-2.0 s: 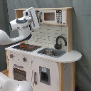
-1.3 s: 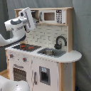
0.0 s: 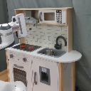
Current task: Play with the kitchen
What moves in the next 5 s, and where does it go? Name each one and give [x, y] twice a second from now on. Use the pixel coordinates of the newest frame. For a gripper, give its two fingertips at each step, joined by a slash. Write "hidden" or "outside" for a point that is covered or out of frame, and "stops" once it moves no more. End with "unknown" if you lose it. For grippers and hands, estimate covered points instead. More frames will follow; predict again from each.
gripper: [30, 19]/[32, 28] [32, 21]/[33, 31] [35, 25]/[35, 34] [39, 28]/[37, 37] [41, 31]/[38, 40] [42, 34]/[38, 42] [42, 36]/[37, 43] [43, 40]/[38, 46] [44, 45]/[38, 50] [47, 48]/[40, 53] [48, 48]/[40, 51]

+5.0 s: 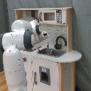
small steel pot: [49, 53] [49, 53] [49, 53] [48, 52] [46, 50] [45, 48] [45, 47] [44, 45] [39, 43] [34, 41] hidden
gripper: [48, 48]/[40, 51] [48, 50]/[41, 53] [49, 53]/[41, 55] [45, 55]/[45, 55] [41, 51]/[41, 51] [40, 50]/[40, 50] [40, 49]/[40, 49] [38, 47]/[38, 47] [34, 45]/[34, 45] [29, 42]/[29, 42] [22, 41]/[22, 41]

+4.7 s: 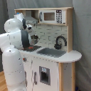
gripper: [27, 42]/[27, 42] [21, 41]/[21, 41] [20, 42]/[20, 42] [20, 41]/[20, 41] [21, 41]/[21, 41] [21, 42]/[21, 42] [21, 42]/[21, 42] [20, 42]/[20, 42] [20, 42]/[20, 42] [19, 41]/[19, 41] [19, 41]/[19, 41]

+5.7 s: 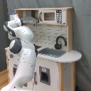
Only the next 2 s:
gripper: [19, 39]/[19, 39] [19, 38]/[19, 38] [19, 39]/[19, 39] [18, 41]/[18, 41] [18, 45]/[18, 45]

